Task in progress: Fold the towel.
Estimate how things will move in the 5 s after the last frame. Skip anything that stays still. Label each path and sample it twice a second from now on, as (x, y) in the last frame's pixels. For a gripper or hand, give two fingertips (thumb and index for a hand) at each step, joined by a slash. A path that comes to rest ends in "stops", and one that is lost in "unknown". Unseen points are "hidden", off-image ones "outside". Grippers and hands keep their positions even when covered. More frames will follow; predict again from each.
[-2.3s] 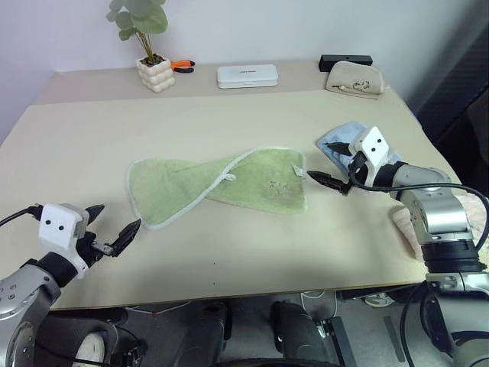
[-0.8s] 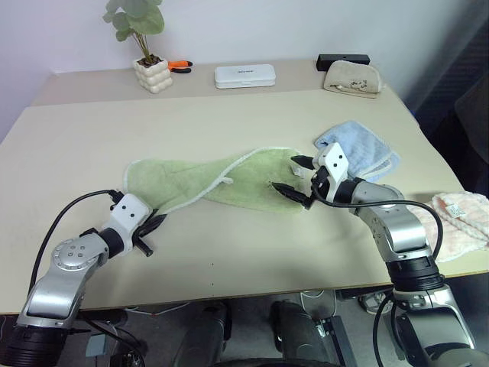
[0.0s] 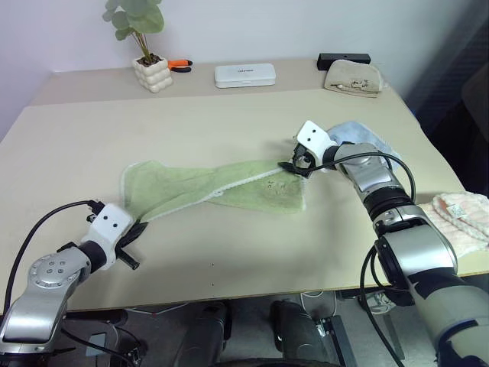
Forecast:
green towel: (212, 189) (210, 189) (208, 189) (187, 127) (186, 143) (196, 196) (192, 193) (187, 191) stops
left gripper: (143, 220)/(148, 222) (141, 222)/(146, 224) (138, 225)/(144, 226) (90, 144)/(97, 146) (75, 164)/(83, 167) (83, 227)/(92, 231) (95, 195)/(103, 198) (79, 182)/(105, 192) (63, 178)/(99, 187) (193, 196)/(215, 219) (203, 205)/(225, 229)
right gripper: (294, 138)/(278, 164) (290, 143)/(282, 160) (288, 150)/(287, 154) (298, 74)/(298, 81) (306, 109)/(305, 117) (305, 185)/(305, 190) (285, 162)/(284, 167) (289, 142)/(283, 162) (319, 152)/(300, 172) (291, 203)/(287, 200) (284, 180)/(282, 176)

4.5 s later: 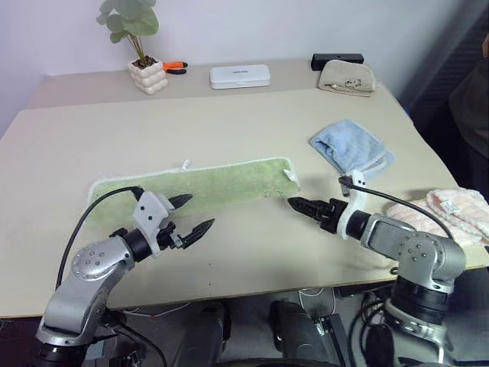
green towel: (189, 190) (189, 190) (229, 186) (225, 188) (220, 190) (216, 191) (216, 191) (215, 191) (195, 189) (195, 191) (201, 194)
left gripper: (193, 196)/(215, 219) (203, 205)/(225, 229) (205, 207)/(226, 230) (197, 205)/(220, 225) (190, 203)/(215, 220) (180, 206)/(206, 217) (144, 225)/(168, 213) (143, 207)/(153, 201) (138, 175)/(143, 173) (186, 182)/(192, 183) (208, 196)/(215, 198)
right gripper: (291, 203)/(287, 200) (284, 180)/(282, 176) (331, 168)/(329, 164) (302, 170)/(300, 169) (273, 173)/(271, 173) (245, 186)/(244, 188) (238, 143)/(223, 180) (229, 159)/(218, 197) (235, 168)/(226, 205) (245, 170)/(235, 205) (238, 178)/(230, 202)

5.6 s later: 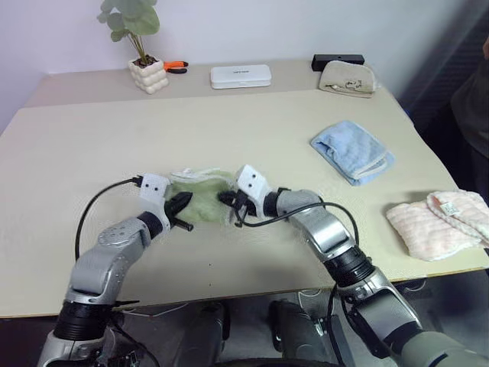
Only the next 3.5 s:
green towel: (199, 196) (199, 196) (205, 195) (146, 201) (71, 208) (28, 210) (36, 195) (42, 188)
left gripper: (188, 193)/(193, 193) (140, 192)/(163, 188) (178, 197)/(188, 195) (134, 203)/(138, 201) (63, 209)/(66, 206) (23, 211)/(22, 206) (47, 198)/(48, 190) (61, 206)/(64, 195)
right gripper: (219, 194)/(218, 197) (240, 169)/(229, 198) (233, 176)/(225, 216) (229, 181)/(224, 221) (229, 181)/(224, 222) (230, 181)/(225, 222) (237, 180)/(231, 219) (251, 177)/(242, 213)
human hand: outside outside outside outside outside (459, 88)/(447, 91) (449, 102)/(440, 106) (448, 115)/(442, 121)

